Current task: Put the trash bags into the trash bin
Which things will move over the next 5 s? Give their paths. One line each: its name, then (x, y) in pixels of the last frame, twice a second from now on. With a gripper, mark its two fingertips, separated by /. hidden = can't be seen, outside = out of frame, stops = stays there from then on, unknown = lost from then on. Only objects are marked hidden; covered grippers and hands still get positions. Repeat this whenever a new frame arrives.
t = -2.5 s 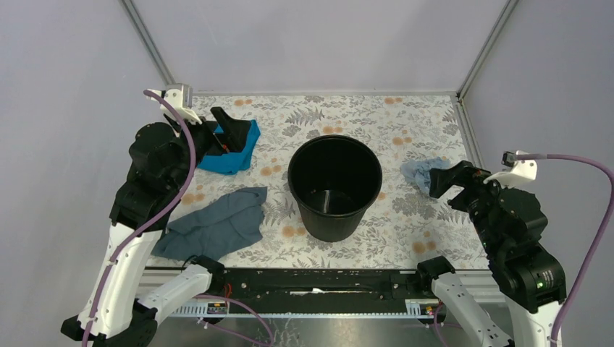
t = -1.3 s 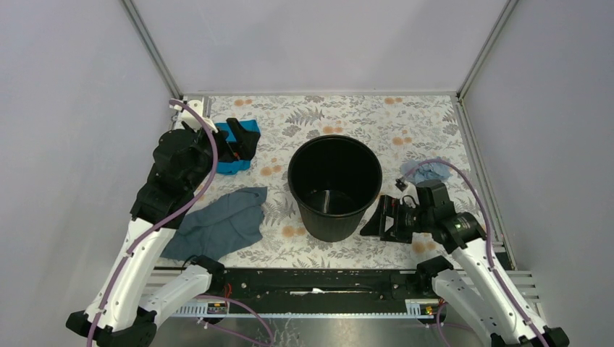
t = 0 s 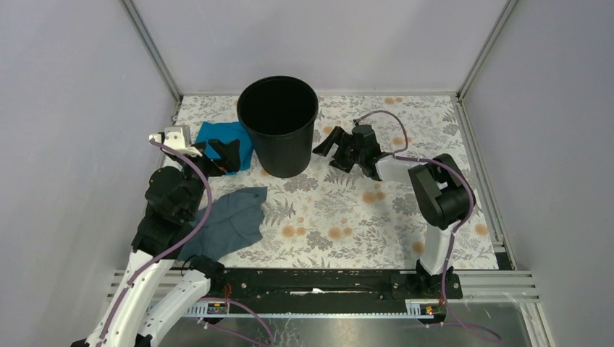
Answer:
pale blue plastic trash bag: hidden hidden hidden (421, 178) (362, 191) (340, 204) (340, 204) (338, 205) (335, 208) (340, 216) (342, 221)
robot's left gripper: (207, 141)/(237, 138) (209, 142)/(240, 142) (219, 147)/(248, 152) (251, 145)/(275, 163) (290, 171)/(308, 183) (300, 210)/(319, 217) (313, 207)/(336, 214) (325, 215)/(327, 215) (323, 226)/(323, 226) (302, 209)/(327, 214) (320, 205)/(340, 211)
robot's right gripper: (314, 150)/(330, 162) (393, 163)/(421, 169) (417, 168)/(442, 179) (410, 183)/(416, 185) (335, 218)/(336, 217) (333, 211)/(357, 204) (358, 213)/(382, 217) (345, 218)/(364, 223) (347, 212)/(352, 213) (350, 204)/(350, 204) (343, 198)/(343, 198)

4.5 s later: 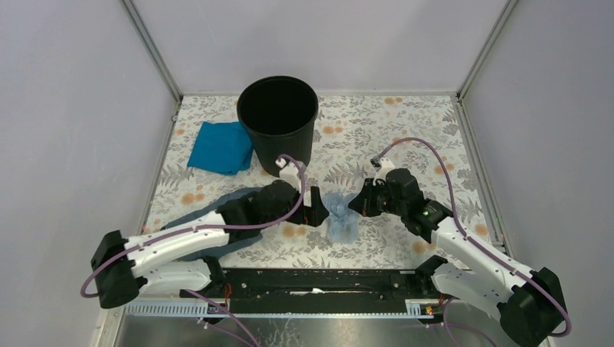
pale blue plastic trash bag: (341, 217) (341, 222) (336, 218) (337, 210) (335, 207) (329, 208) (324, 212) (322, 214) (326, 213) (331, 212) (348, 198)
robot's left gripper: (303, 206)/(327, 212) (321, 206)/(341, 213) (334, 212)/(342, 215) (335, 201)/(335, 201) (331, 202)/(331, 202) (304, 204)/(304, 204) (308, 207)/(308, 207) (309, 206)/(309, 206) (291, 199)/(310, 203) (302, 189)/(328, 195) (309, 183)/(332, 193)
robot's right gripper: (350, 204)/(350, 204) (343, 198)/(343, 198) (337, 195)/(337, 196) (345, 209)/(365, 210) (358, 209)/(360, 209) (361, 226)/(366, 227) (338, 210)/(362, 208) (333, 221)/(349, 221) (341, 213)/(341, 213) (345, 212)/(345, 212) (349, 213)/(349, 213)

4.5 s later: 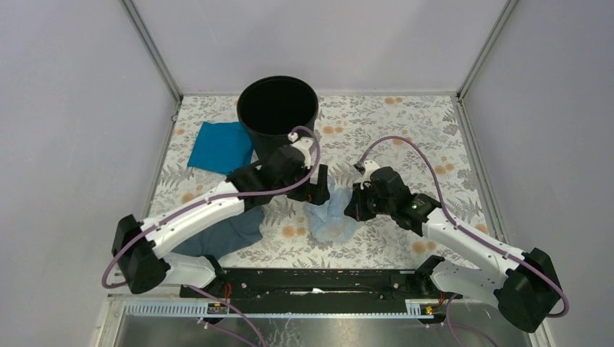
pale blue plastic trash bag: (331, 212) (348, 198) (365, 184) (404, 93) (423, 105) (428, 107) (419, 119) (410, 131) (381, 155) (383, 106) (386, 118)
robot's left gripper: (303, 189)/(328, 195) (309, 183)/(332, 193) (327, 173)/(327, 173) (349, 97)/(349, 97) (372, 107)/(372, 107) (350, 122)/(350, 122) (357, 84)/(357, 84) (368, 118)/(368, 118) (333, 139)/(333, 139) (321, 81)/(321, 81) (366, 101)/(366, 101)
robot's right gripper: (345, 212)/(345, 212) (349, 213)/(349, 213) (376, 203)/(376, 203) (439, 91)/(439, 91) (412, 119)/(412, 119) (400, 166)/(400, 166) (438, 100)/(438, 100) (417, 110)/(417, 110) (392, 189)/(392, 189) (427, 119)/(427, 119) (420, 86)/(420, 86)

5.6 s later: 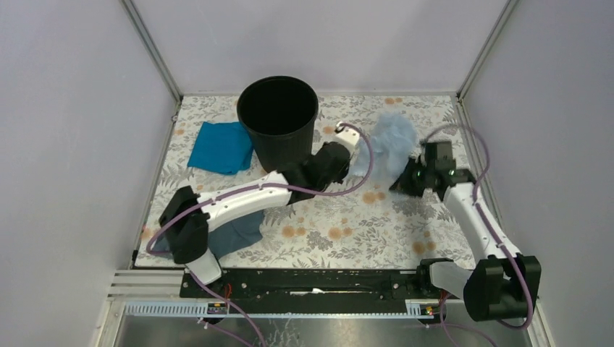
pale blue plastic trash bag: (387, 150) (395, 92) (405, 108) (406, 101) (397, 65) (394, 99) (383, 135) (369, 161) (363, 169) (357, 158) (364, 154)
robot's left gripper: (339, 160)/(339, 160) (325, 97)/(325, 97) (369, 93)/(369, 93) (341, 170)/(341, 170) (323, 75)/(323, 75) (339, 161)/(339, 161) (328, 97)/(328, 97) (360, 84)/(360, 84) (335, 156)/(335, 156) (303, 133)/(303, 133) (303, 175)/(303, 175)
robot's right gripper: (391, 186)/(391, 186) (422, 129)/(422, 129) (436, 75)/(436, 75) (395, 192)/(395, 192) (452, 100)/(452, 100) (403, 159)/(403, 159) (425, 123)/(425, 123) (423, 89)/(423, 89) (396, 161)/(396, 161) (408, 138)/(408, 138) (395, 188)/(395, 188)

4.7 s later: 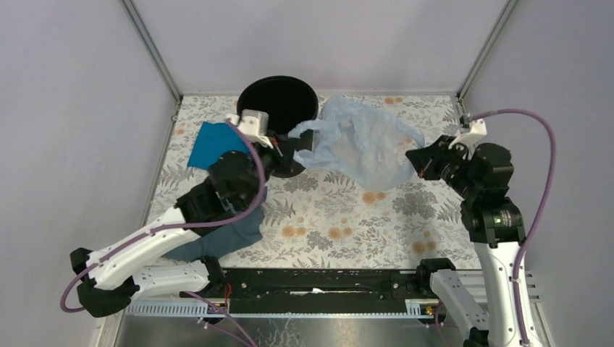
pale blue plastic trash bag: (359, 143) (367, 162) (374, 150) (391, 122) (417, 78) (418, 73) (397, 112) (375, 153) (367, 160) (374, 150) (387, 153)
robot's left gripper: (297, 138)/(297, 138) (351, 138)/(351, 138) (340, 85)/(340, 85) (357, 113)/(357, 113) (331, 144)/(331, 144) (348, 78)/(348, 78) (309, 194)/(309, 194) (322, 99)/(322, 99) (346, 137)/(346, 137) (332, 179)/(332, 179) (340, 120)/(340, 120)
robot's right gripper: (407, 151)/(407, 151) (398, 148)/(398, 148) (450, 103)/(450, 103) (421, 100)/(421, 100) (403, 159)/(403, 159) (453, 75)/(453, 75) (395, 196)/(395, 196) (436, 119)/(436, 119) (417, 117)/(417, 117) (395, 182)/(395, 182) (428, 118)/(428, 118)

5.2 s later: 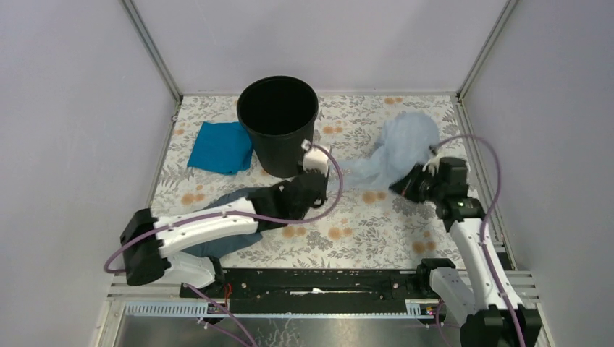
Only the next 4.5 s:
pale blue plastic trash bag: (394, 155) (370, 160) (350, 169) (340, 191) (331, 195) (327, 191) (332, 192) (332, 192) (363, 192) (386, 198)
robot's left gripper: (324, 173)/(324, 173) (319, 124)/(319, 124) (318, 168)/(318, 168) (333, 156)/(333, 156) (311, 150)/(311, 150) (320, 150)/(320, 150) (326, 147)/(326, 147) (312, 141)/(337, 143) (246, 128)/(276, 121) (236, 127)/(257, 121)
robot's right gripper: (390, 185)/(390, 185) (414, 127)/(414, 127) (390, 157)/(390, 157) (334, 161)/(334, 161) (329, 164)/(332, 161) (316, 169)/(327, 150) (307, 171)/(322, 153) (321, 159)/(321, 159) (365, 156)/(365, 156) (375, 160)/(375, 160)

